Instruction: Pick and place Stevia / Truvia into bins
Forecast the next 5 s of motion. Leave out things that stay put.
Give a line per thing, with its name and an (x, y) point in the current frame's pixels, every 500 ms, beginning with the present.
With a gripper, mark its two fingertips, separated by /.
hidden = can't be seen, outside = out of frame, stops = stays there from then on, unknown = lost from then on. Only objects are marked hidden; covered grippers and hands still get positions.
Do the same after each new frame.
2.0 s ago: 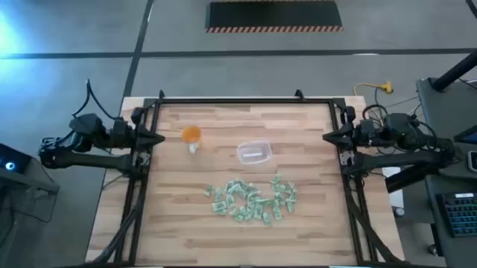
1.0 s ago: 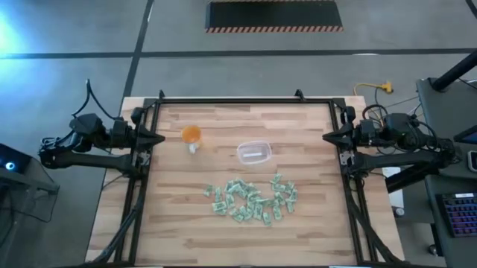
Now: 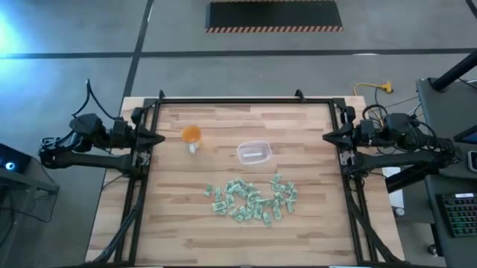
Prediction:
robot's left gripper: (173, 139)/(173, 139) (173, 139)/(173, 139) (173, 139)/(173, 139) (174, 129)/(174, 129) (189, 128)/(189, 128) (216, 146)/(216, 146) (221, 165)/(221, 165) (221, 171)/(221, 171) (219, 182)/(219, 182) (213, 183)/(213, 185) (212, 183)/(211, 189)
robot's right gripper: (322, 137)/(322, 137) (322, 137)/(322, 137) (323, 136)/(323, 135) (316, 137)/(316, 137) (286, 146)/(286, 146) (276, 160)/(276, 159) (279, 163)/(279, 163) (280, 164)/(280, 163) (281, 164)/(281, 164) (282, 165)/(282, 164) (284, 167)/(284, 167)

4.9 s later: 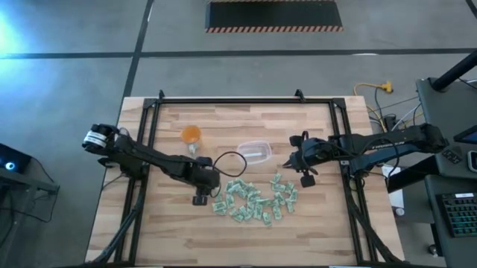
robot's left gripper: (212, 182)/(212, 189) (209, 184)/(209, 190) (210, 186)/(210, 186) (239, 160)/(239, 160) (248, 149)/(248, 151) (248, 141)/(249, 149) (245, 136)/(245, 144) (235, 146)/(233, 154) (225, 151)/(225, 159) (223, 148)/(223, 157) (220, 150)/(221, 159)
robot's right gripper: (284, 167)/(284, 167) (283, 167)/(283, 167) (284, 167)/(283, 167) (285, 169)/(285, 168) (287, 171)/(287, 170) (288, 172)/(288, 172) (285, 173)/(285, 173) (279, 176)/(279, 176) (276, 179)/(275, 174) (279, 180)/(278, 176) (277, 173)/(277, 173)

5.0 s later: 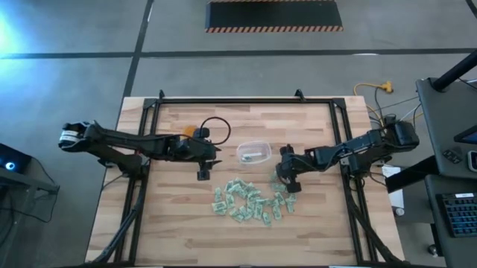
green sweetener packet: (275, 175) (265, 148) (256, 150) (254, 152) stops
green sweetener packet: (229, 186) (229, 186) (229, 186) (229, 186) hidden hidden (244, 162) (247, 156) stops
green sweetener packet: (278, 188) (278, 188) (278, 188) (278, 188) (278, 188) (278, 188) (278, 188) (278, 188) (278, 188) hidden (264, 162)
robot's left gripper: (220, 150)/(221, 159) (217, 153)/(218, 162) (216, 159)/(217, 168) (221, 176)/(220, 184) (230, 181)/(227, 189) (229, 184)/(228, 187) (236, 163)/(236, 163) (247, 151)/(247, 151) (248, 146)/(249, 154) (235, 154)/(236, 163) (224, 176)/(224, 186)
robot's right gripper: (277, 173)/(277, 173) (268, 148)/(268, 148) (261, 147)/(261, 146) (267, 164)/(267, 157) (275, 175)/(275, 170) (277, 179)/(276, 175) (279, 179)/(279, 176) (278, 180)/(278, 176) (277, 189)/(277, 184) (279, 187)/(279, 185) (270, 163)/(270, 163)

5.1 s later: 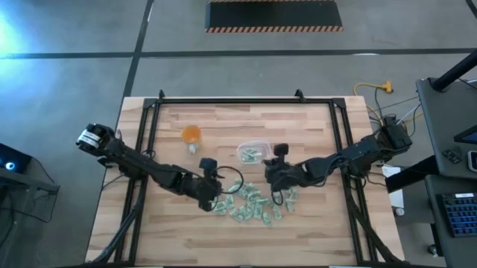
green sweetener packet: hidden hidden (218, 194) (218, 194) hidden hidden (233, 175) (245, 161) (253, 154) stops
green sweetener packet: (264, 162) (259, 153) (253, 155) stops
robot's left gripper: (224, 178)/(223, 187) (224, 178)/(222, 188) (223, 190)/(220, 199) (220, 187)/(217, 196) (221, 187)/(218, 196) (219, 192)/(219, 192) (233, 167)/(233, 167) (244, 147)/(244, 147) (249, 147)/(249, 151) (236, 152)/(237, 160) (232, 166)/(232, 173)
robot's right gripper: (264, 160)/(264, 160) (259, 149)/(259, 147) (259, 156)/(259, 150) (259, 164)/(259, 159) (261, 169)/(260, 165) (264, 169)/(263, 166) (272, 171)/(272, 168) (273, 180)/(272, 177) (276, 186)/(276, 182) (278, 196)/(278, 192) (274, 201)/(273, 197)

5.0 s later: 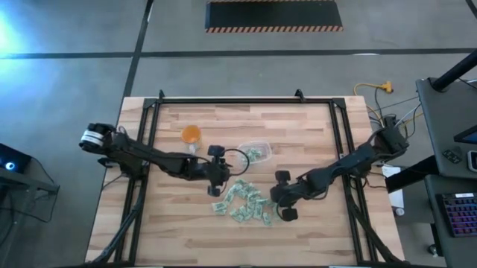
green sweetener packet: (272, 203) (268, 187) (263, 172) (259, 157) stops
green sweetener packet: (235, 188) (235, 188) (235, 188) (235, 188) (235, 188) (235, 188) (235, 188) (238, 182) (245, 167) (252, 154) (250, 156)
robot's left gripper: (232, 166)/(232, 173) (229, 167)/(229, 174) (225, 168)/(224, 175) (224, 168)/(223, 176) (226, 170)/(225, 178) (234, 184)/(231, 191) (238, 185)/(236, 191) (235, 185)/(235, 186) (247, 157)/(247, 158) (249, 148)/(249, 151) (238, 153)/(238, 161)
robot's right gripper: (274, 201)/(273, 197) (274, 200)/(274, 199) (274, 186)/(274, 186) (260, 153)/(260, 153) (260, 147)/(260, 145) (263, 152)/(264, 147) (266, 159)/(267, 154) (268, 160)/(268, 157) (268, 160)/(269, 157) (272, 164)/(272, 160) (283, 182)/(283, 178)

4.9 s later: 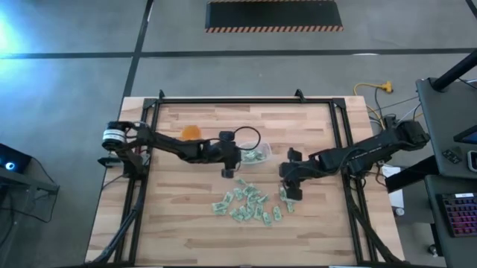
green sweetener packet: (283, 194) (283, 194) (283, 194) (280, 190) (267, 171) (258, 150) stops
green sweetener packet: (241, 182) (241, 182) (241, 182) (241, 182) (241, 182) (241, 182) (241, 182) (241, 182) (240, 182) (240, 182) (243, 168)
robot's left gripper: (242, 149)/(242, 158) (235, 166)/(234, 175) (231, 170)/(230, 180) (229, 169)/(227, 178) (220, 170)/(219, 180) (220, 173)/(218, 182) (228, 177)/(226, 186) (238, 179)/(236, 188) (238, 176)/(237, 181) (238, 178)/(237, 181) (235, 177)/(235, 177)
robot's right gripper: (281, 181)/(281, 176) (283, 187)/(283, 183) (282, 192)/(282, 188) (280, 189)/(280, 189) (264, 164)/(264, 164) (259, 144)/(259, 143) (259, 147)/(260, 142) (260, 152)/(261, 146) (262, 154)/(262, 149) (263, 155)/(263, 149) (275, 159)/(275, 155)

